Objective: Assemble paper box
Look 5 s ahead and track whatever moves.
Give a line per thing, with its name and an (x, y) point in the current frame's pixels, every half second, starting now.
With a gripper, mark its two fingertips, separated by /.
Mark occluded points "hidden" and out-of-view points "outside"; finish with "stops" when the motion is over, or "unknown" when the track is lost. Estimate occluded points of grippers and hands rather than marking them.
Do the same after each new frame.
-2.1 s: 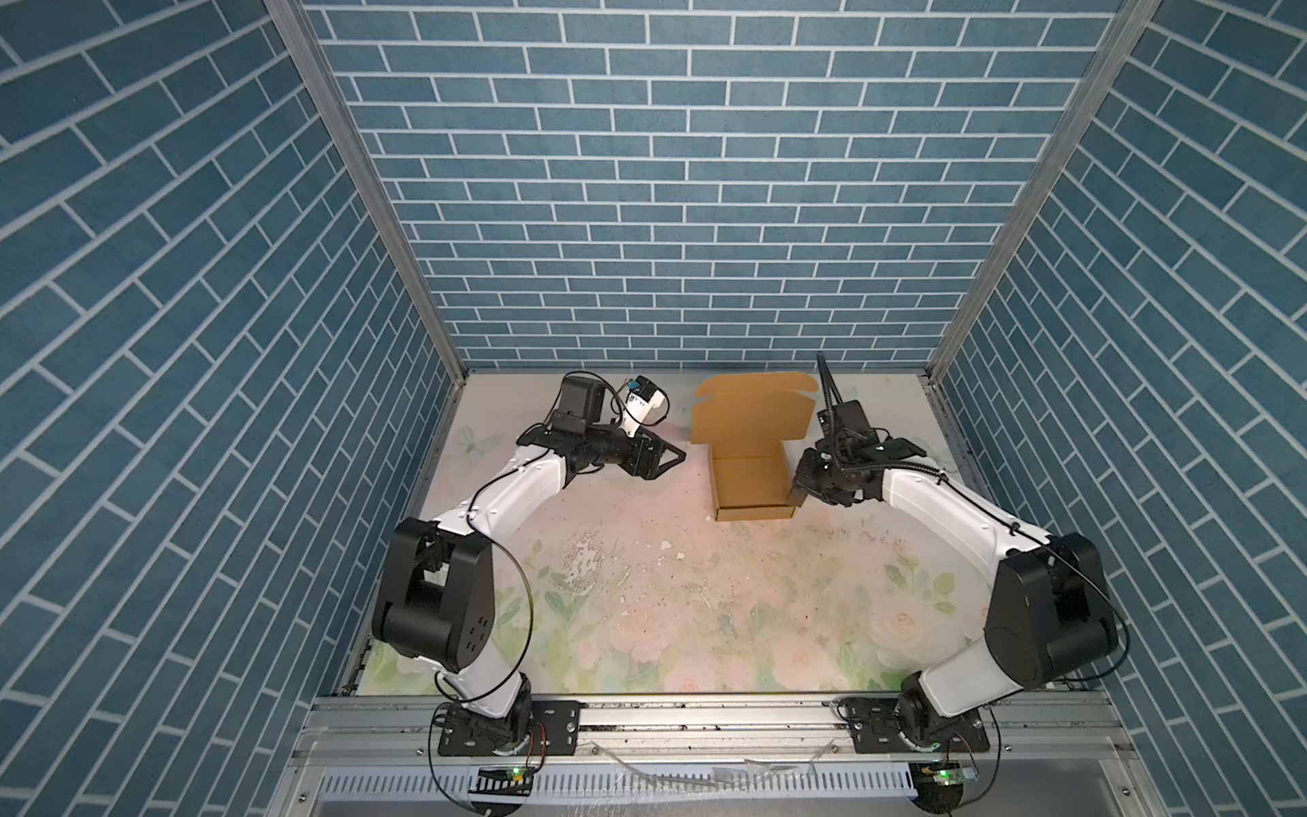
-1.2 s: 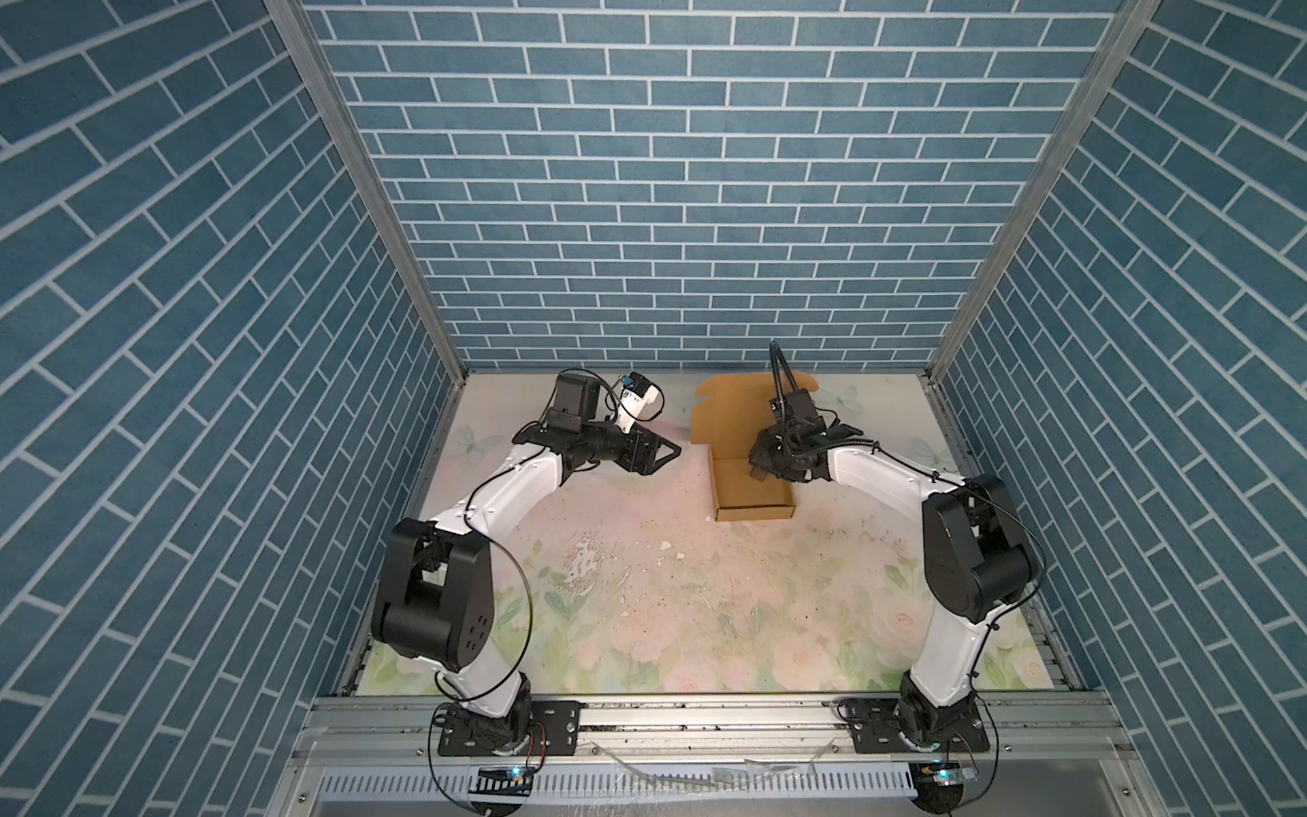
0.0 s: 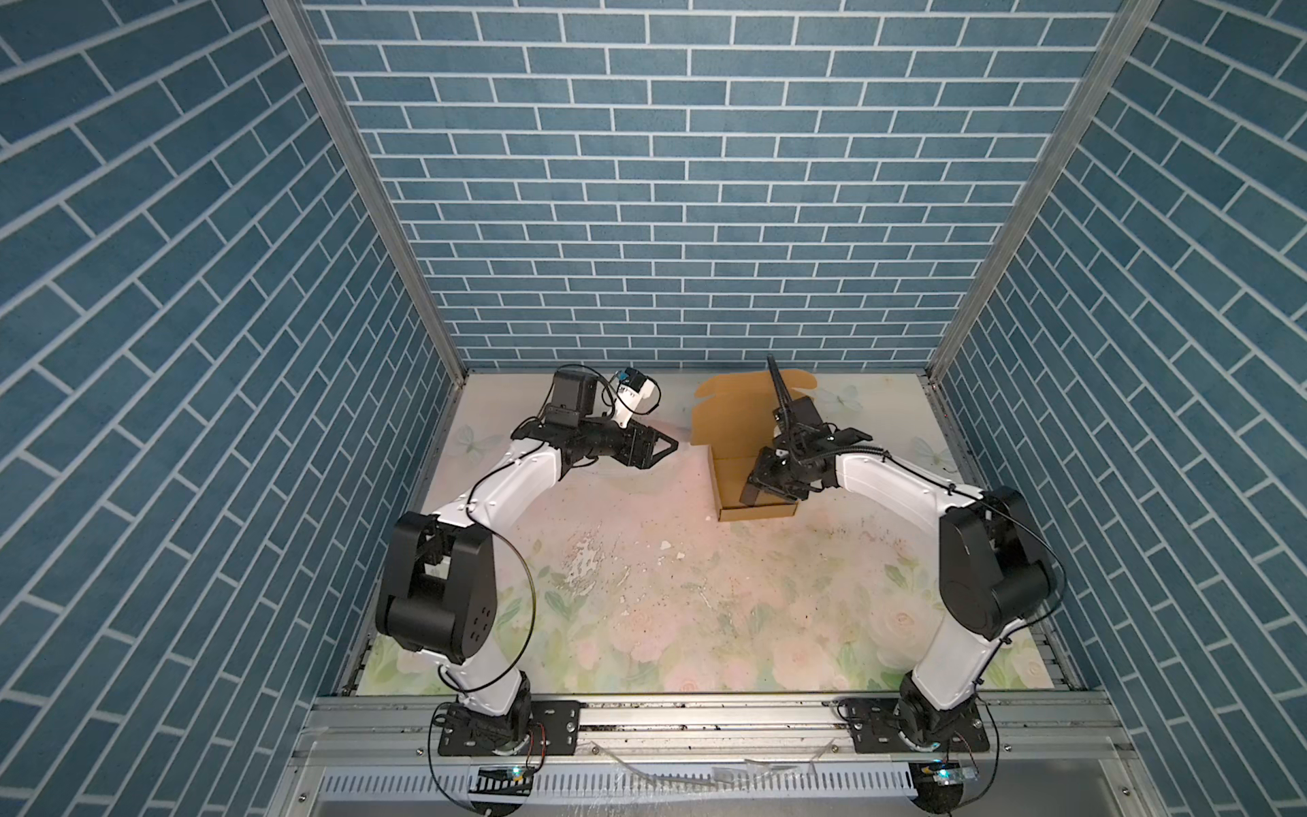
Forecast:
brown cardboard box: (752, 443) (752, 443) (752, 443) (752, 443) (743, 446) (732, 452) (719, 461) (709, 468) stops
small dark block: (749, 492) (750, 490) (752, 488) (752, 488) (744, 492) (732, 499) (716, 507) (702, 513) (700, 515) stops
robot's left gripper: (651, 432)/(676, 445) (657, 400)/(682, 419) (664, 394)/(691, 414) (667, 401)/(692, 419) (668, 403)/(692, 420) (673, 405)/(689, 415) (670, 403)/(688, 414) (648, 416)/(666, 428) (651, 424)/(662, 430) (659, 431)/(665, 433) (667, 432)/(670, 433)
robot's right gripper: (751, 480)/(767, 487) (826, 430)/(843, 440) (828, 396)/(843, 405) (809, 398)/(821, 407) (795, 415)/(806, 423) (785, 421)/(797, 428) (771, 426)/(783, 433) (764, 439)/(776, 446) (768, 450)/(781, 456) (764, 458)/(776, 465) (770, 469)/(783, 475)

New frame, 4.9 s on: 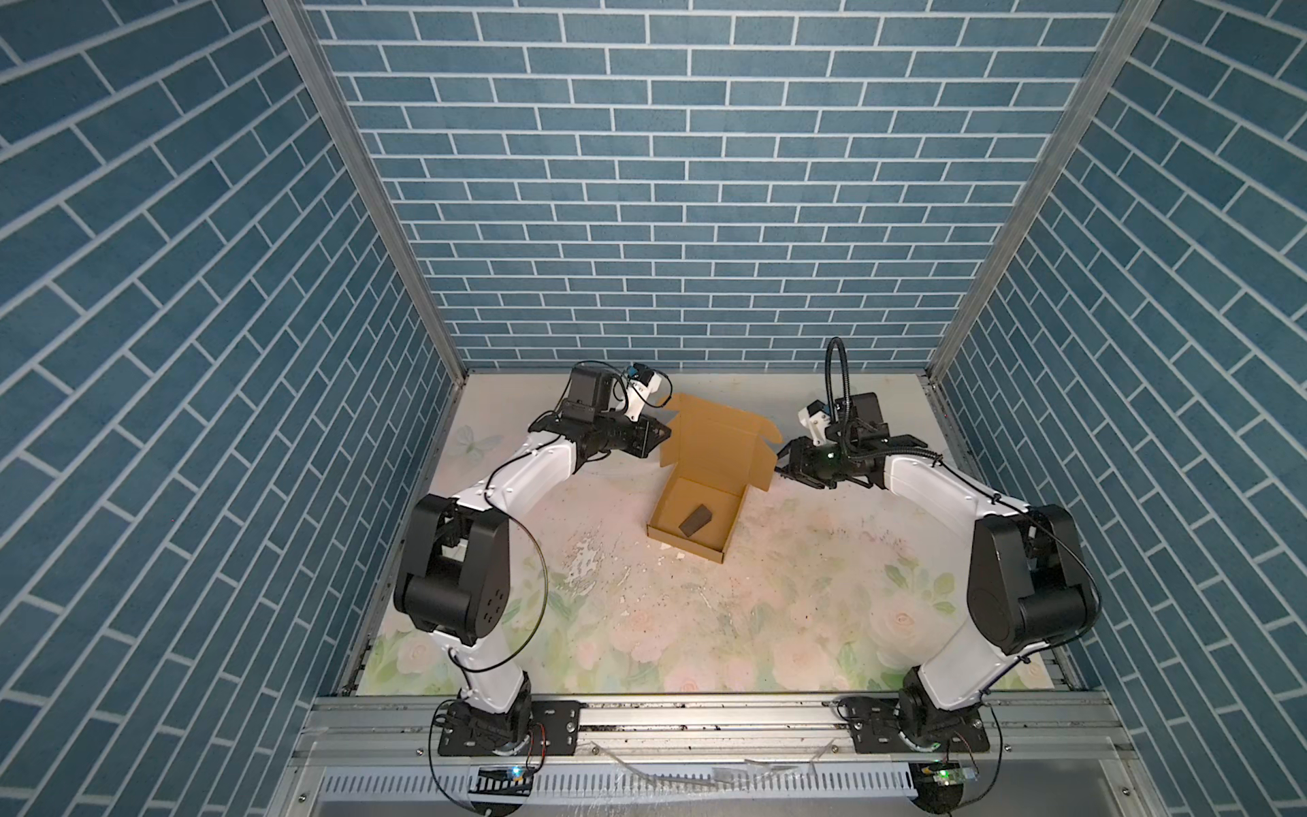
brown cardboard box: (711, 474) (713, 476) (715, 478) (709, 480) (698, 485) (690, 491) stops
small dark block: (694, 521) (699, 524) (701, 525) (684, 517) (677, 519) stops
robot's right gripper: (767, 465)/(781, 471) (772, 474)/(785, 480) (765, 476)/(779, 481) (763, 477)/(778, 472) (752, 489)/(766, 475) (737, 505)/(748, 485) (732, 507)/(743, 486) (726, 506)/(738, 484) (728, 515)/(737, 491) (721, 516)/(728, 492) (719, 519)/(725, 494)

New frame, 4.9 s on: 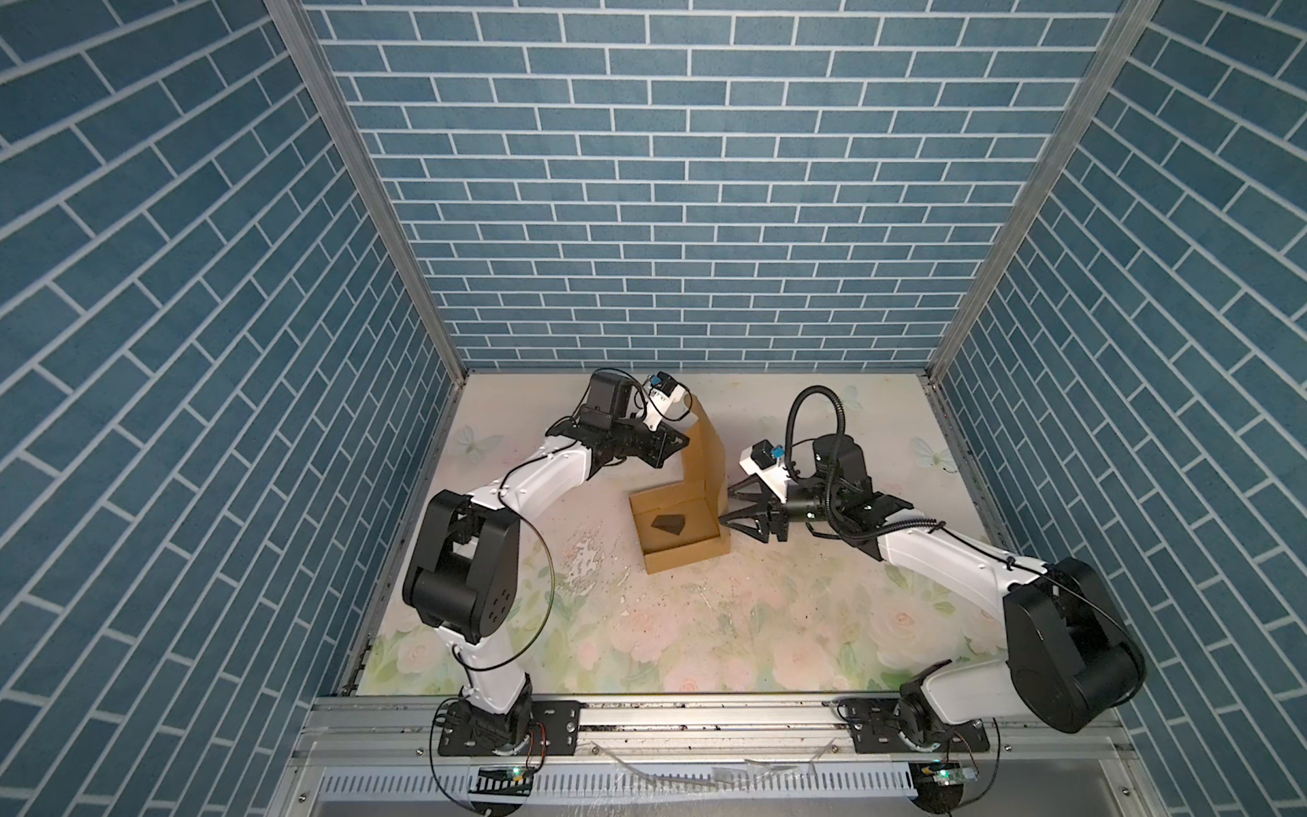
brown cardboard box: (684, 494) (686, 494) (680, 496) (677, 503) (674, 507) (674, 507) (668, 503) (660, 498) stops
robot's left gripper: (687, 441)/(688, 441) (687, 441)/(688, 442) (687, 445)/(688, 445) (673, 458)/(674, 459) (665, 465)/(667, 466) (653, 471)/(662, 476) (624, 476)/(644, 485) (592, 476)/(617, 482) (586, 473)/(601, 470) (603, 491)/(615, 486) (604, 493)/(610, 490)
robot's right gripper: (720, 519)/(726, 495) (719, 507)/(728, 486) (709, 509)/(718, 491) (698, 523)/(708, 503) (693, 530)/(703, 511) (691, 532)/(700, 514) (687, 529)/(696, 511) stops

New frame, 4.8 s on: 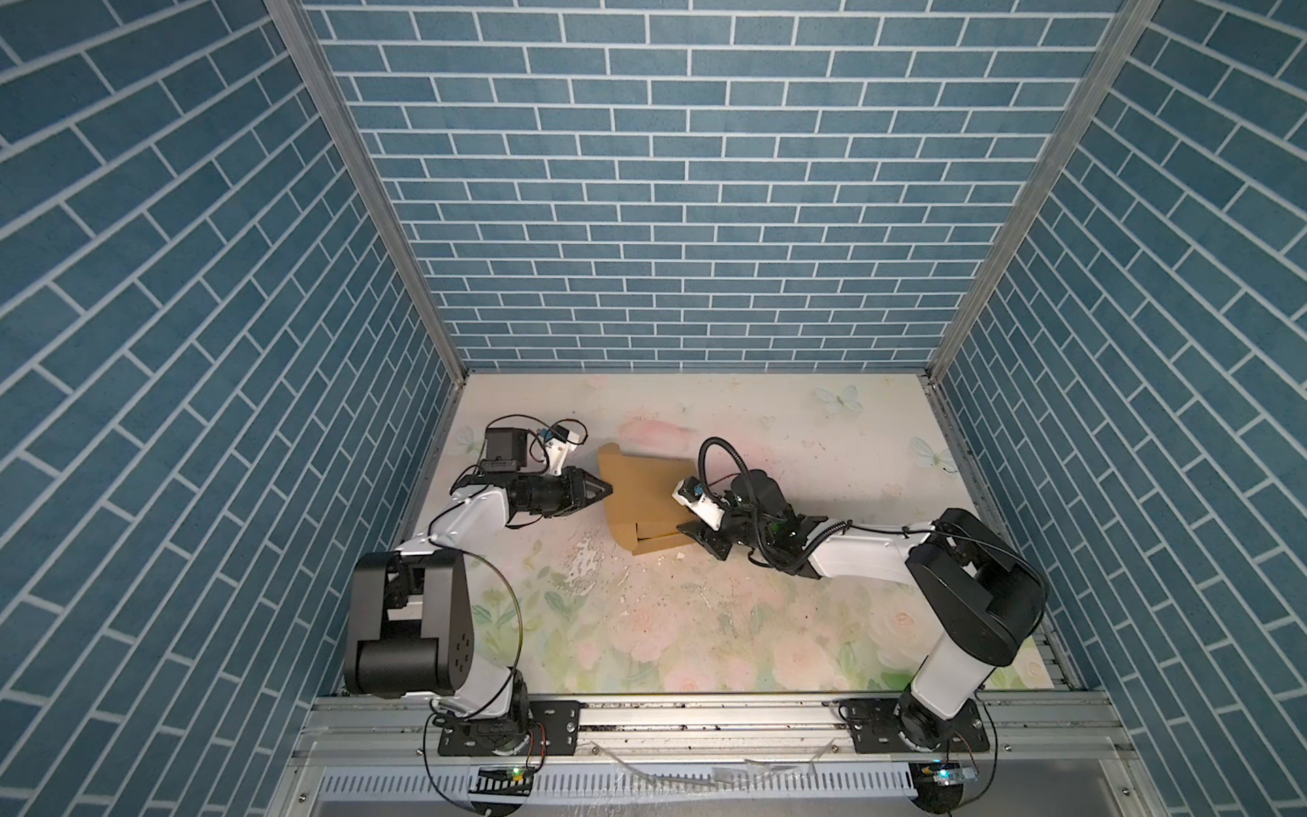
robot's right gripper: (680, 527)/(689, 510) (682, 527)/(690, 507) (656, 477)/(664, 462) (643, 492)/(648, 480) (643, 503)/(647, 492) (644, 506)/(648, 496) (645, 510)/(650, 501) (646, 512)/(650, 503) (647, 513)/(651, 504) (647, 513)/(651, 504) (635, 485)/(640, 476)

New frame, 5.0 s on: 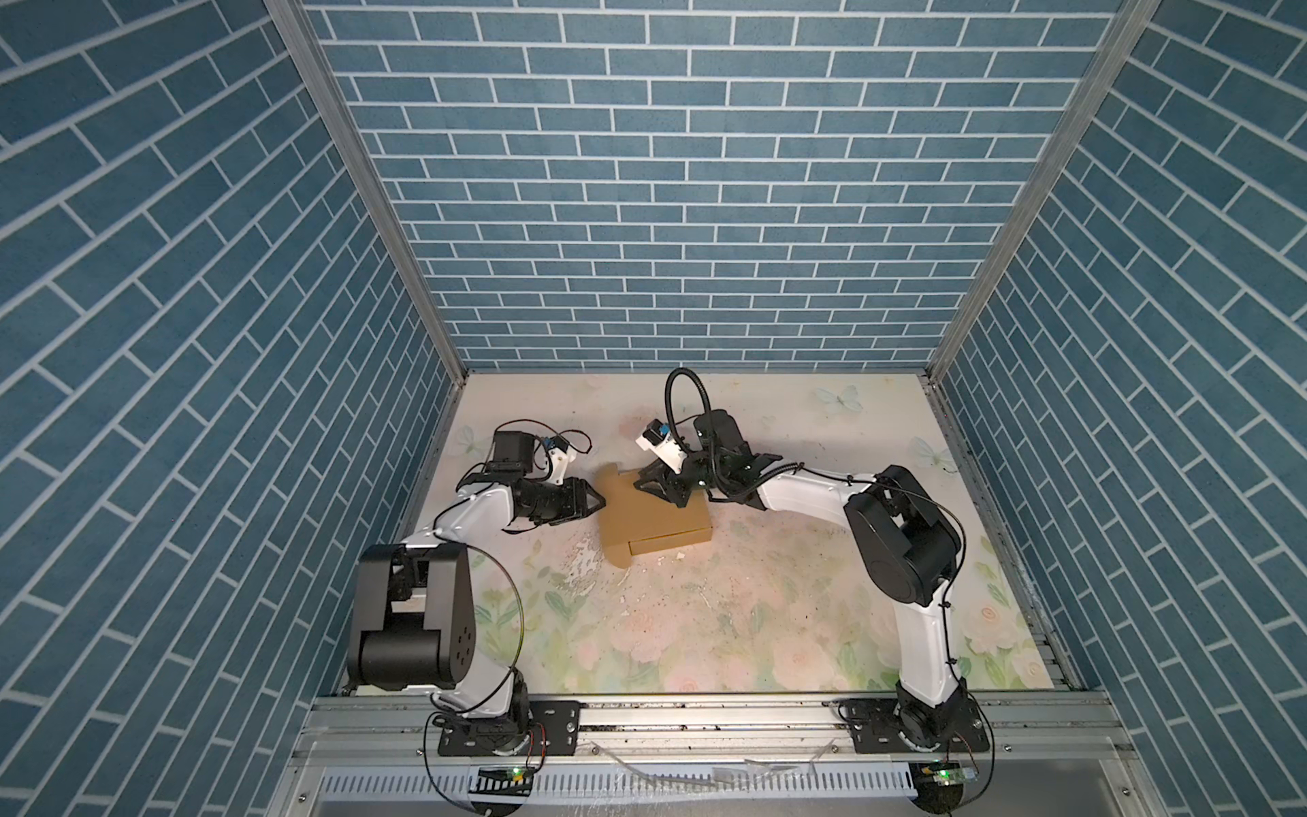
robot's left gripper: (588, 507)/(605, 503) (587, 508)/(605, 504) (587, 508)/(605, 503) (587, 505)/(605, 500) (592, 478)/(611, 476) (640, 454)/(658, 462) (645, 467)/(663, 474) (641, 485)/(658, 491) (639, 502)/(656, 509) (641, 484)/(654, 490) (637, 492)/(646, 496)
robot's right gripper: (635, 485)/(640, 476) (633, 488)/(638, 481) (646, 507)/(650, 499) (645, 524)/(649, 516) (644, 534)/(647, 524) (664, 547)/(667, 537) (679, 571)/(682, 563) (699, 557)/(703, 550) (733, 532)/(739, 526) stops

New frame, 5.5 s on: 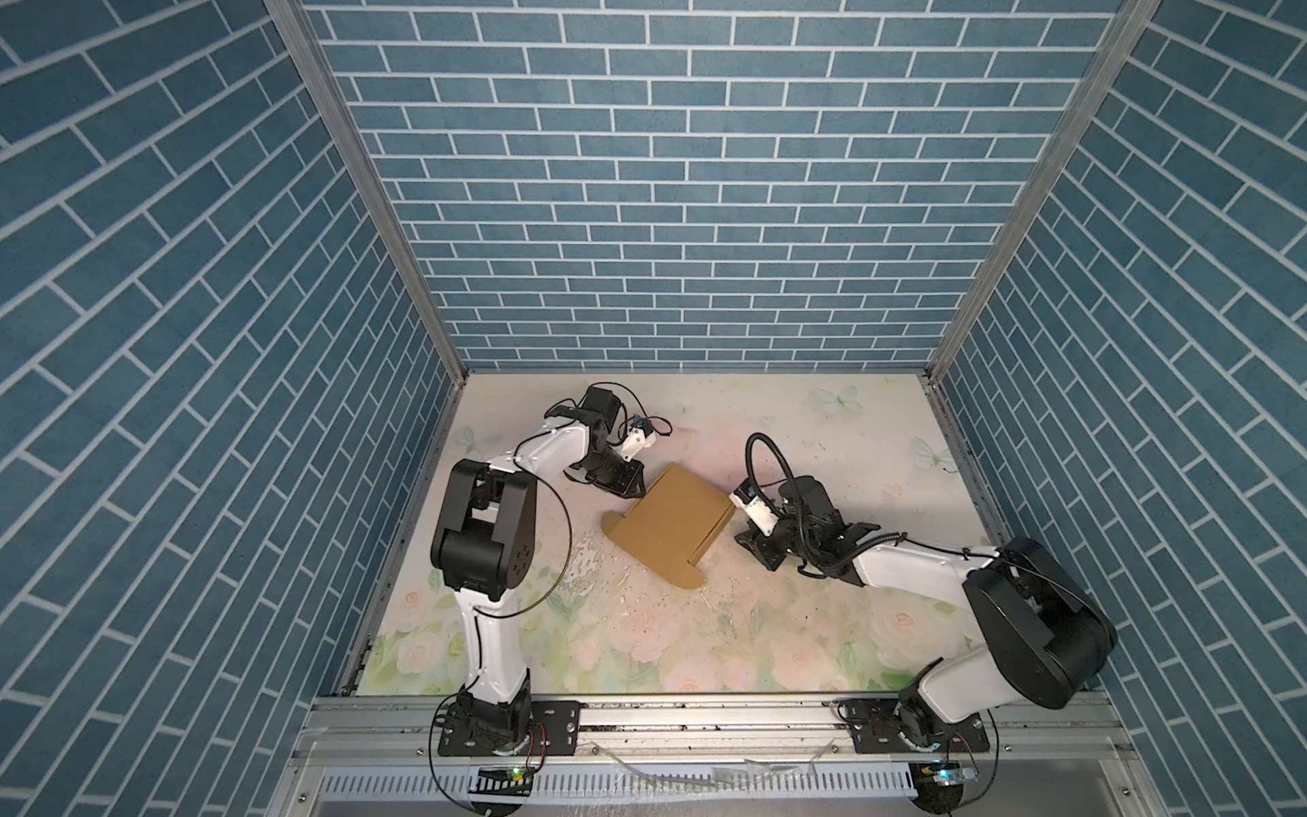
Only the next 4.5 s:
brown cardboard box: (670, 525) (668, 524) (666, 523) (666, 523) (666, 521) (662, 513) (667, 490) (674, 469) (683, 466) (692, 464)
robot's left gripper: (635, 492)/(643, 495) (634, 491)/(641, 494) (633, 491)/(640, 494) (633, 491)/(640, 494) (630, 490)/(641, 493) (611, 450)/(629, 455) (582, 396)/(602, 399) (585, 391)/(602, 395) (600, 427)/(617, 424) (633, 452)/(651, 448)
robot's right gripper: (736, 539)/(748, 526) (742, 534)/(762, 487) (731, 537)/(733, 493) (719, 527)/(717, 490) (715, 529)/(713, 503) (713, 526)/(711, 502) (698, 517)/(703, 490) (700, 504)/(715, 479) (698, 501)/(713, 483) (701, 516)/(722, 494)

